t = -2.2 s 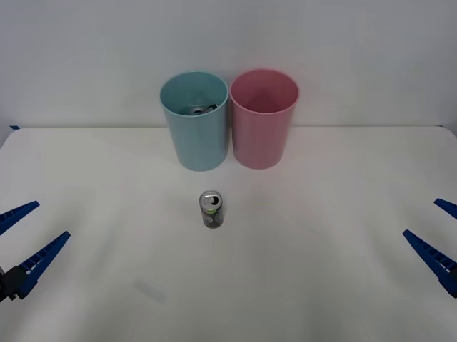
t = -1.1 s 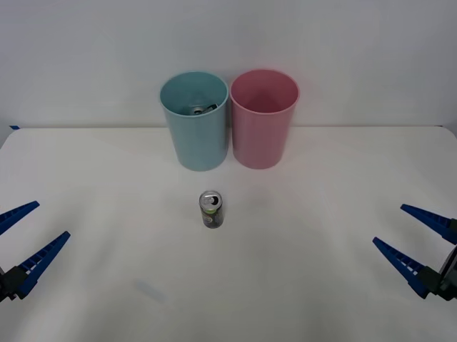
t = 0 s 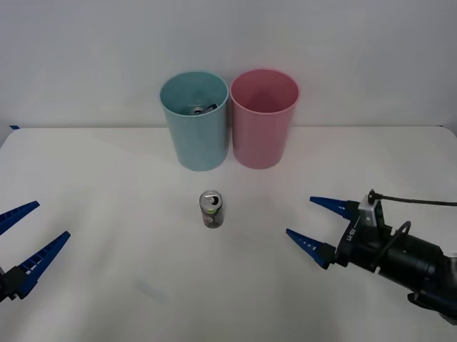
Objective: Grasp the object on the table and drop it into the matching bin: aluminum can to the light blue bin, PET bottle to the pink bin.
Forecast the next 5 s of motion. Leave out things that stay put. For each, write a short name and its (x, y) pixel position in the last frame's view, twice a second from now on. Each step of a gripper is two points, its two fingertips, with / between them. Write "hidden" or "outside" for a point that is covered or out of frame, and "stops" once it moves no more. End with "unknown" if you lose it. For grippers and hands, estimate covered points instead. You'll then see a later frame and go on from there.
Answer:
black and green aluminum can: (211, 209) (211, 209) (211, 209) (211, 209) (211, 209) (211, 209) (212, 209) (212, 207) (211, 202) (217, 186) (225, 156)
robot's right gripper: (290, 231)/(312, 202) (258, 227)/(280, 196) (234, 228)/(258, 196) (216, 228)/(240, 195) (210, 224)/(233, 192) (195, 221)/(218, 190) (199, 216)/(215, 195) (205, 207)/(207, 205) (202, 200)/(204, 198) (207, 184)/(209, 182) (214, 152)/(216, 150)

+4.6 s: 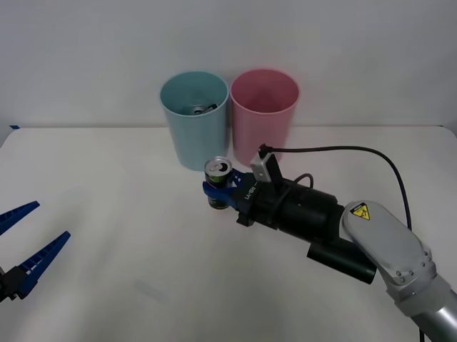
black and green aluminum can: (218, 183) (226, 148) (221, 96) (211, 55) (197, 50) (185, 57) (178, 104) stops
robot's right gripper: (208, 179)/(209, 177) (214, 142)/(216, 140) (211, 83)/(213, 82) (198, 47)/(201, 46) (182, 40)/(184, 39) (173, 44)/(183, 39) (164, 51)/(201, 32) (187, 76)/(222, 52) (231, 117)/(262, 88) (272, 160)/(300, 127) (308, 201)/(335, 164)

